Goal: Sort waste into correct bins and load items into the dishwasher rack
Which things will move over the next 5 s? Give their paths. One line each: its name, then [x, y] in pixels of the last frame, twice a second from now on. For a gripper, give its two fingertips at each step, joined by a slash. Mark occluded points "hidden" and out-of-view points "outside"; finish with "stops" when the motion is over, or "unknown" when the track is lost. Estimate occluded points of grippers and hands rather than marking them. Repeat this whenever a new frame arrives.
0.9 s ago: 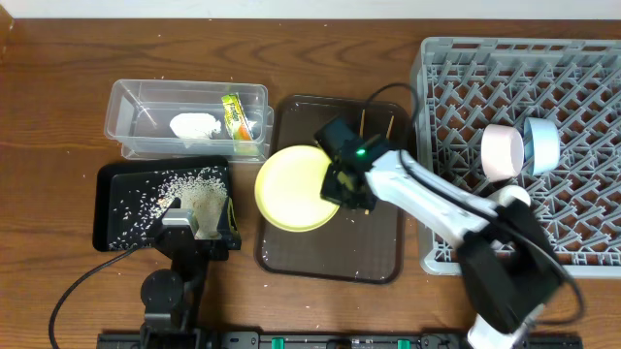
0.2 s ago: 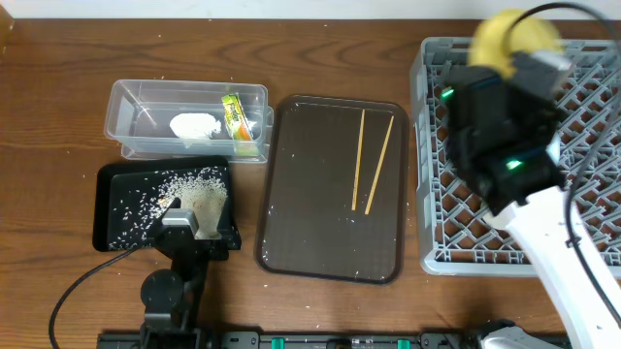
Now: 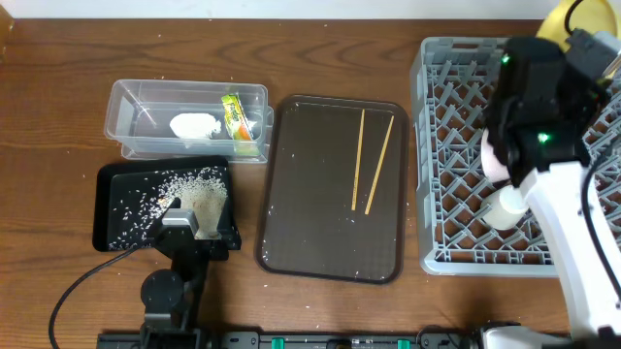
yellow plate: [579, 33] [539, 66] [528, 79] stops
wooden chopstick: [358, 160] [358, 160] [358, 160] [358, 160] [360, 158] [437, 121] [444, 149] [441, 158] stops
wooden chopstick: [379, 165] [379, 165] [379, 165] [379, 165] [379, 165] [379, 165] [379, 165] [379, 165] [412, 127] [436, 115] [437, 142]
robot's right gripper: [606, 78]/[606, 78] [555, 73]/[572, 78] [431, 88]/[467, 83] [350, 161]/[368, 162] [361, 165]/[361, 165] [445, 111]/[445, 111] [412, 136]/[434, 135] [364, 177]/[384, 178] [386, 170]/[386, 170] [439, 138]/[454, 138] [376, 147]/[397, 143]

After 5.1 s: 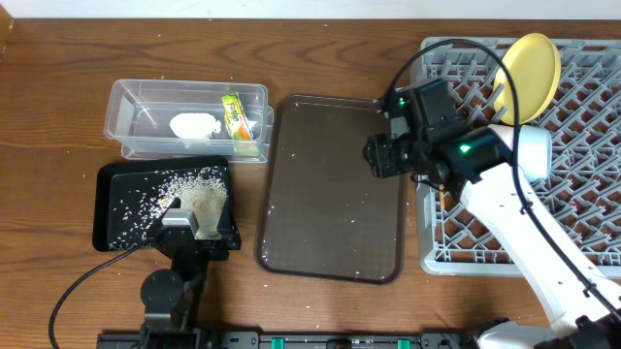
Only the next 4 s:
robot's right gripper: [365, 152]/[386, 148] [377, 141]/[420, 123] [383, 157]/[436, 134] [434, 150]/[494, 137] [459, 208]/[511, 211] [459, 195]/[507, 198] stops

